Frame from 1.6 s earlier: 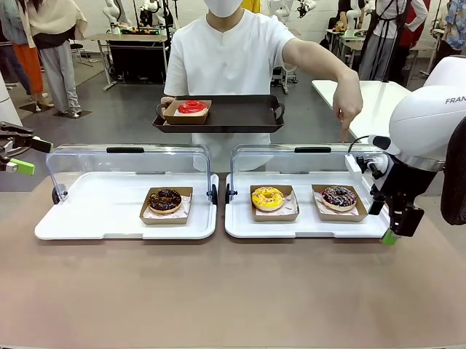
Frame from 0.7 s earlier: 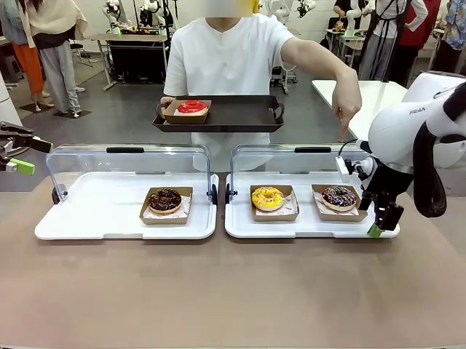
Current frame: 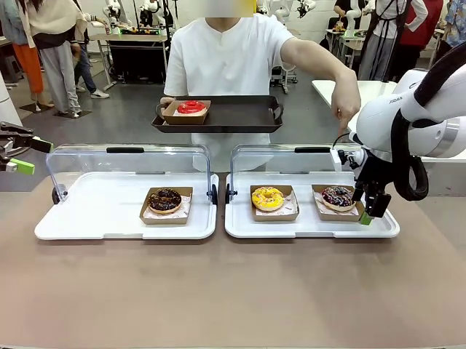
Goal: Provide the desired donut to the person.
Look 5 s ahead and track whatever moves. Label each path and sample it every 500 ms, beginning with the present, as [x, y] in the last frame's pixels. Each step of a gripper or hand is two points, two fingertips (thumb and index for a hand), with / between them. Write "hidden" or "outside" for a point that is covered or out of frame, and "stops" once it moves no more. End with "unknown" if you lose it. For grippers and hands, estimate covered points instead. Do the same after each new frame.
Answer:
robot's right gripper: [355, 202]/[363, 224] [355, 202]/[363, 224] [355, 203]/[362, 225] [353, 204]/[361, 225] [354, 206]/[361, 226] [353, 207]/[361, 227] [351, 206]/[359, 227] [348, 208]/[358, 228] [348, 209]/[357, 230] [350, 208]/[360, 229] [353, 207]/[361, 228]

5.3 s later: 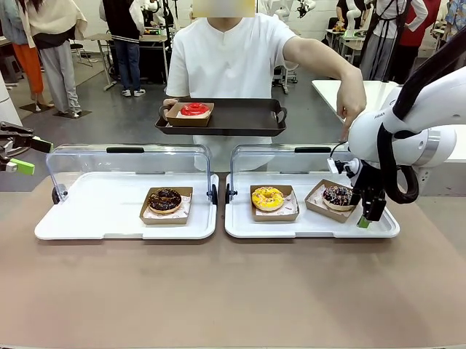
boxed chocolate donut with colorful sprinkles: [333, 201] [333, 201] [334, 201] [339, 203] [349, 206] [354, 208] [364, 205] [374, 185] [384, 165] [390, 148] [386, 146]
black serving tray: [221, 117] [220, 118] [219, 117] [219, 118] [219, 117] [220, 116] [223, 115] [223, 115] [224, 115] [224, 116] [222, 127]
boxed red glazed donut: [191, 113] [190, 114] [189, 114] [189, 114] [189, 114] [190, 113] [192, 112] [193, 112] [193, 111] [192, 113] [186, 124]
hand on the left: [177, 101]/[167, 116] [177, 102]/[167, 116] [176, 101]/[166, 116] [176, 102]/[166, 116] [176, 102]/[166, 116] [177, 100]/[167, 115] [177, 100]/[168, 114] [176, 100]/[168, 114] [176, 100]/[167, 114] [173, 101]/[165, 116] [166, 109]/[157, 125]
hand on the right: [340, 119]/[343, 142] [339, 119]/[342, 142] [339, 119]/[342, 141] [339, 119]/[341, 141] [337, 119]/[340, 137] [324, 117]/[327, 121] [292, 108]/[292, 117] [286, 106]/[289, 116] [280, 103]/[286, 115] [277, 101]/[284, 117] [280, 111]/[287, 127]
robot's right gripper: [353, 206]/[361, 227] [350, 209]/[359, 229] [350, 216]/[358, 232] [351, 220]/[356, 230] [352, 225]/[353, 227] [351, 224]/[351, 224] [359, 221]/[359, 222] [371, 214]/[371, 214] [385, 187]/[385, 188] [370, 153]/[370, 153] [369, 151]/[369, 152]

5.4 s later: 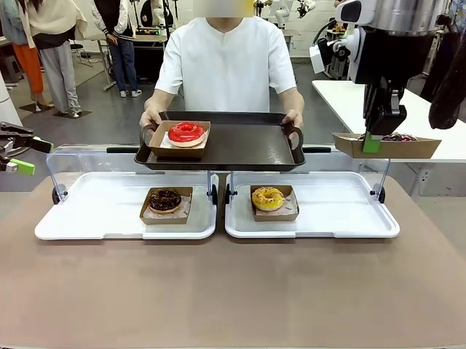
boxed chocolate donut with colorful sprinkles: [387, 145] [387, 145] [387, 145] [340, 125] [294, 106] [269, 105] [269, 114] [271, 127] [271, 135] [268, 141] [269, 140]
robot's right gripper: [369, 151]/[369, 151] [369, 151]/[369, 151] [369, 151]/[369, 151] [357, 138]/[357, 138] [277, 96]/[277, 96] [249, 112]/[249, 112] [252, 120]/[251, 120] [252, 134]/[252, 135] [253, 142]/[253, 143] [253, 138]/[252, 148] [259, 127]/[258, 147]

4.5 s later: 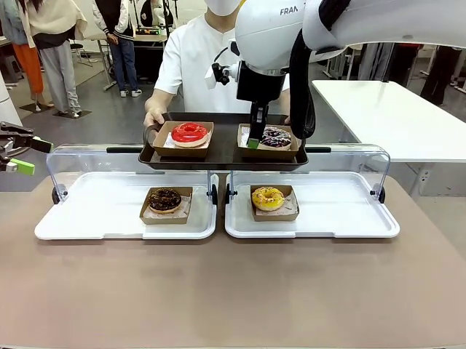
boxed chocolate donut with colorful sprinkles: [268, 141] [269, 140] [267, 140] [266, 138] [273, 126] [299, 108] [336, 97] [339, 83] [335, 85] [362, 94] [376, 103]
black serving tray: [224, 142] [224, 141] [224, 142] [223, 140] [232, 128] [263, 112] [309, 104] [325, 95] [337, 97] [368, 105] [382, 114]
boxed red glazed donut: [184, 138] [184, 137] [183, 139] [183, 137] [193, 125] [231, 110] [290, 106] [328, 97] [343, 100] [376, 110] [393, 119]
hand on the left: [163, 121]/[154, 135] [162, 121]/[154, 135] [161, 124]/[152, 136] [160, 121]/[152, 133] [170, 110]/[163, 124] [203, 101]/[202, 116] [250, 101]/[258, 114] [294, 100]/[308, 110] [321, 106]/[328, 113] [355, 115]/[364, 123] [376, 124]/[383, 132]
hand on the right: [285, 122]/[294, 137] [285, 121]/[293, 136] [284, 121]/[293, 135] [283, 119]/[293, 132] [287, 110]/[297, 121] [300, 95]/[309, 105] [313, 82]/[321, 88] [300, 76]/[312, 78] [301, 77]/[303, 85] [332, 90]/[328, 98] [348, 100]/[345, 103]
robot's right gripper: [253, 138]/[252, 148] [259, 127]/[258, 147] [299, 125]/[314, 146] [376, 114]/[405, 139] [409, 120]/[426, 146] [409, 120]/[426, 146] [409, 120]/[426, 146] [409, 120]/[426, 146] [415, 128]/[429, 150] [417, 128]/[441, 146] [434, 122]/[461, 135]

